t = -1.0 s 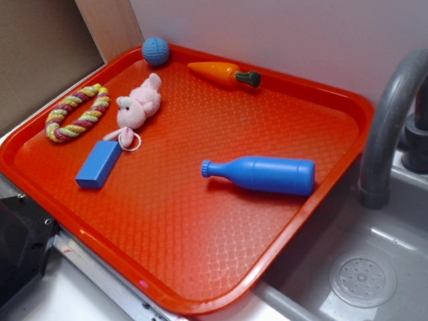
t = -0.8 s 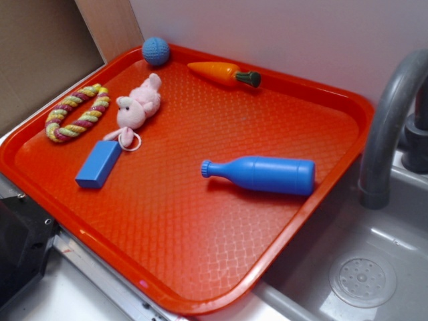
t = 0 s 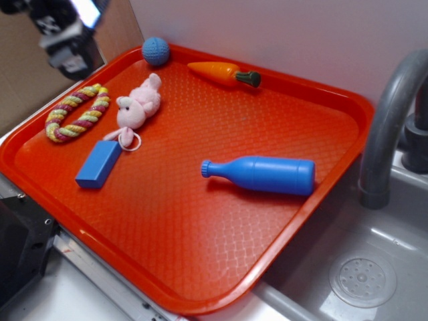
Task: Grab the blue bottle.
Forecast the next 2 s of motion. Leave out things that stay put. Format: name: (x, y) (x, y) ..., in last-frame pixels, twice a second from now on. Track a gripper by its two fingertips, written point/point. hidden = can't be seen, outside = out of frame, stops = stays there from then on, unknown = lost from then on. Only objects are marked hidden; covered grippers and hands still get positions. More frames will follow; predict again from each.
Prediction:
blue plastic bottle: (261, 175) (261, 175) (261, 175) (262, 172) (244, 151)
robot's right gripper: (100, 17)/(98, 55) (213, 85)/(205, 129) (259, 139)/(252, 184) (278, 167)/(271, 210) (263, 164)/(258, 201)

